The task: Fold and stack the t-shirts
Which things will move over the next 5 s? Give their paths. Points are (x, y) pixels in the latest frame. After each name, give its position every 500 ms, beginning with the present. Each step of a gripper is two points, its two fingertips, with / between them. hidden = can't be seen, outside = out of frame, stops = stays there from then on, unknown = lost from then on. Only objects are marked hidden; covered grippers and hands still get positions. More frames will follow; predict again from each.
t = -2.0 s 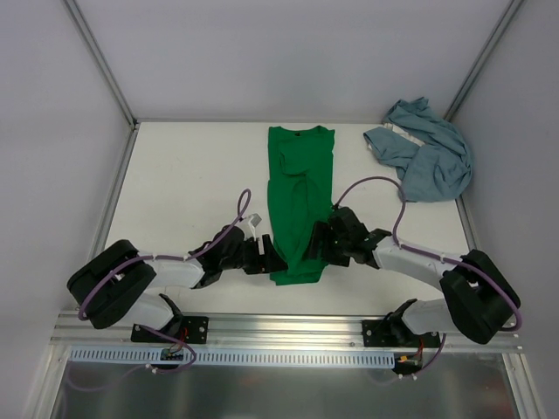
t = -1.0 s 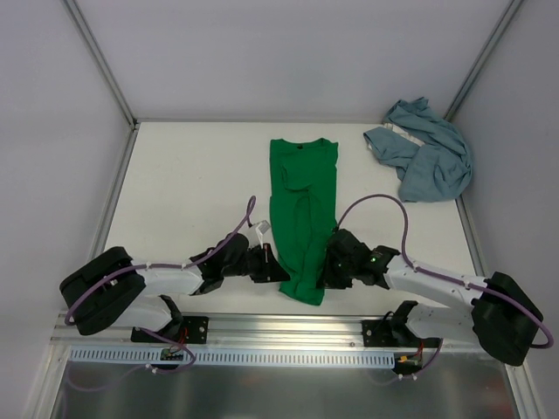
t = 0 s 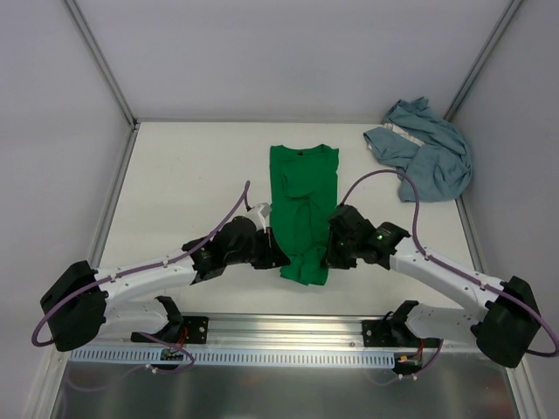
green t-shirt: (304, 212) (304, 204) (304, 199) stops
robot's left gripper: (288, 259)/(289, 259) (282, 239)/(283, 239) (282, 217)/(283, 217) (271, 205)/(290, 195) (263, 201)/(281, 194) (250, 218)/(268, 213) (246, 221)/(265, 217) (247, 225)/(267, 220) (249, 230)/(268, 226) (262, 240)/(278, 234) (272, 238)/(287, 232)
robot's right gripper: (323, 264)/(324, 264) (323, 243)/(324, 244) (321, 219)/(322, 220) (317, 201)/(329, 206) (312, 190)/(327, 194) (281, 233)/(296, 235) (281, 227)/(296, 230) (285, 192)/(300, 196) (310, 175)/(332, 179) (332, 243)/(353, 249) (326, 239)/(344, 246)

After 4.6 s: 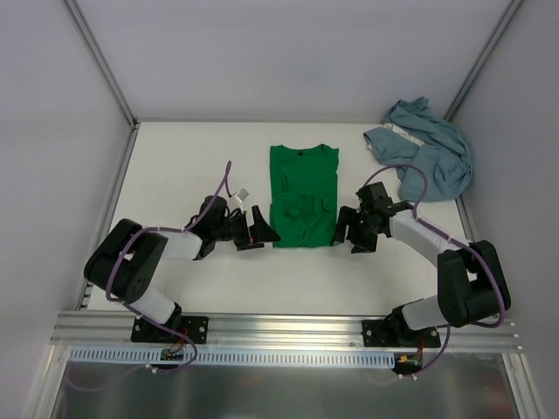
green t-shirt: (304, 197) (303, 196) (302, 195) (307, 203) (311, 211) (314, 218) (318, 227) (319, 226) (318, 231) (317, 225) (317, 217)
robot's left gripper: (264, 243)/(280, 237) (275, 236)/(289, 230) (282, 236)/(283, 236) (280, 244)/(281, 244) (276, 248)/(276, 248) (281, 262)/(281, 262) (291, 256)/(291, 256) (297, 240)/(298, 240) (287, 257)/(288, 257) (295, 244)/(296, 244) (293, 218)/(294, 218)
robot's right gripper: (331, 244)/(351, 250) (324, 237)/(342, 243) (324, 232)/(324, 232) (328, 242)/(328, 242) (336, 252)/(336, 252) (338, 266)/(338, 266) (343, 272)/(343, 272) (344, 253)/(344, 253) (346, 272)/(346, 272) (344, 255)/(344, 255) (343, 225)/(343, 225)

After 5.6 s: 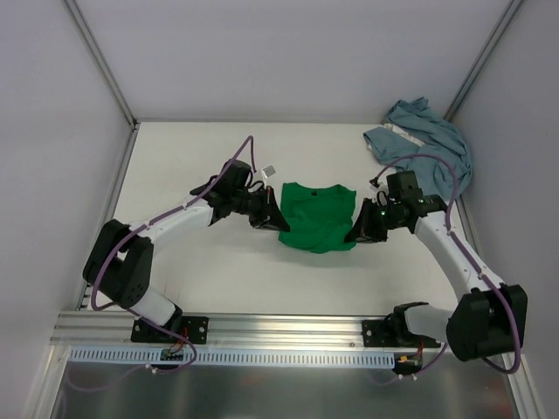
green t-shirt: (318, 217) (319, 235) (319, 247) (320, 253) (319, 253) (316, 240) (313, 215) (316, 201) stops
robot's left gripper: (289, 228)/(290, 228) (288, 259)/(289, 259) (281, 284)/(300, 278) (301, 235)/(318, 237) (287, 240)/(306, 243) (281, 240)/(301, 244) (271, 236)/(291, 237) (271, 239)/(291, 240) (266, 246)/(290, 250) (269, 240)/(297, 251) (262, 241)/(291, 251)
robot's right gripper: (347, 240)/(347, 240) (350, 273)/(350, 273) (345, 289)/(364, 298) (330, 251)/(350, 260) (303, 263)/(324, 270) (294, 254)/(314, 262) (297, 220)/(316, 228) (304, 212)/(325, 218) (326, 215)/(356, 218) (342, 250)/(372, 250) (338, 246)/(367, 246)

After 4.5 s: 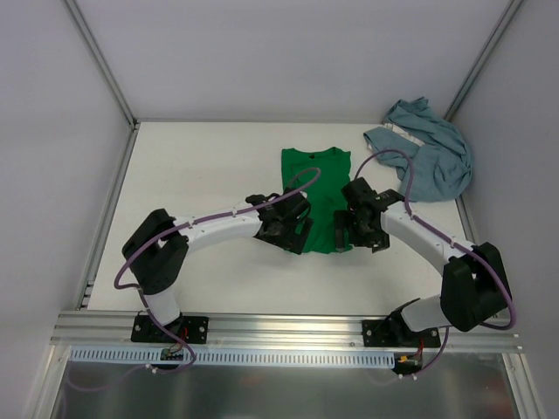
green t-shirt: (316, 201) (316, 201) (316, 201) (316, 201) (316, 201) (317, 201) (319, 209) (321, 223) (328, 218) (326, 209) (323, 197)
robot's left gripper: (269, 240)/(297, 251) (262, 241)/(291, 251) (268, 243)/(298, 246) (271, 246)/(301, 247) (274, 248)/(300, 248) (290, 245)/(292, 245) (290, 258)/(291, 258) (294, 274)/(295, 274) (302, 243)/(304, 243) (298, 215)/(299, 215) (294, 175)/(315, 170)
robot's right gripper: (342, 250)/(372, 250) (338, 246)/(367, 246) (336, 244)/(364, 245) (335, 245)/(357, 247) (333, 246)/(352, 248) (340, 247)/(341, 247) (344, 255)/(344, 255) (350, 272)/(350, 272) (351, 256)/(351, 256) (353, 230)/(353, 230) (344, 184)/(347, 185)

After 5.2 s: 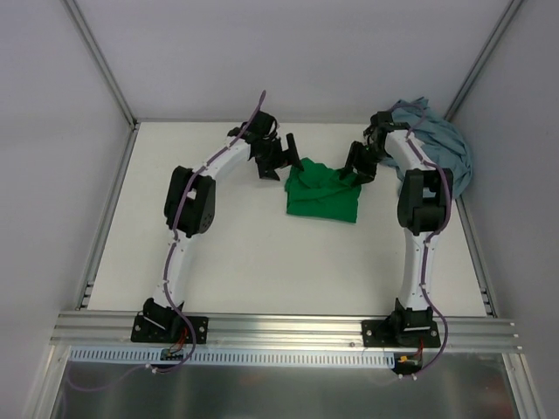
green t-shirt: (323, 192) (323, 192) (323, 192) (322, 187) (324, 181) (324, 179) (323, 179) (331, 185) (338, 187) stops
robot's left gripper: (281, 180)/(304, 170) (279, 161)/(302, 156) (273, 208)/(296, 211) (267, 215)/(290, 219) (262, 214)/(287, 217) (258, 219)/(282, 222) (249, 220)/(274, 224) (248, 221)/(273, 225) (247, 223)/(273, 227) (256, 229)/(280, 231) (252, 227)/(276, 230)
robot's right gripper: (342, 178)/(353, 184) (351, 146)/(376, 156) (305, 173)/(324, 183) (295, 158)/(312, 169) (311, 158)/(330, 168) (295, 155)/(318, 159) (308, 190)/(331, 197) (329, 203)/(352, 211) (348, 200)/(372, 209) (311, 172)/(338, 172) (307, 203)/(332, 199)

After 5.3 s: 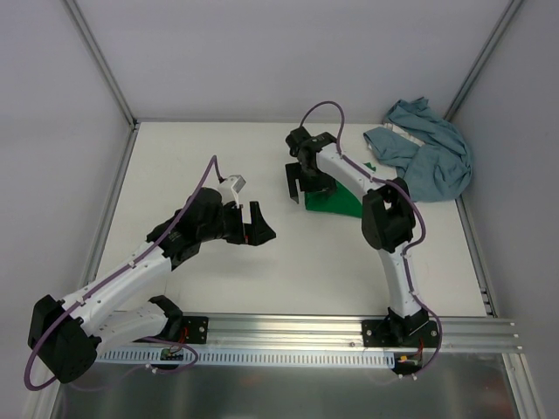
green t-shirt: (339, 188) (338, 189) (338, 191) (338, 197) (335, 204) (331, 209) (330, 212) (328, 213) (320, 211) (306, 206) (292, 201)
robot's left gripper: (251, 230)/(275, 234) (250, 232)/(274, 236) (249, 232)/(273, 236) (271, 232)/(290, 224) (289, 218)/(299, 205) (297, 198)/(307, 185) (297, 203)/(309, 190) (294, 208)/(307, 196) (298, 205)/(312, 192) (304, 203)/(304, 202) (277, 192)/(278, 192)
robot's right gripper: (300, 201)/(326, 197) (299, 207)/(324, 204) (311, 204)/(311, 204) (320, 214)/(320, 214) (317, 215)/(317, 215) (309, 218)/(310, 218) (308, 219)/(308, 219) (306, 219)/(306, 219) (304, 220)/(305, 220) (298, 224)/(317, 225) (339, 210)/(361, 213)

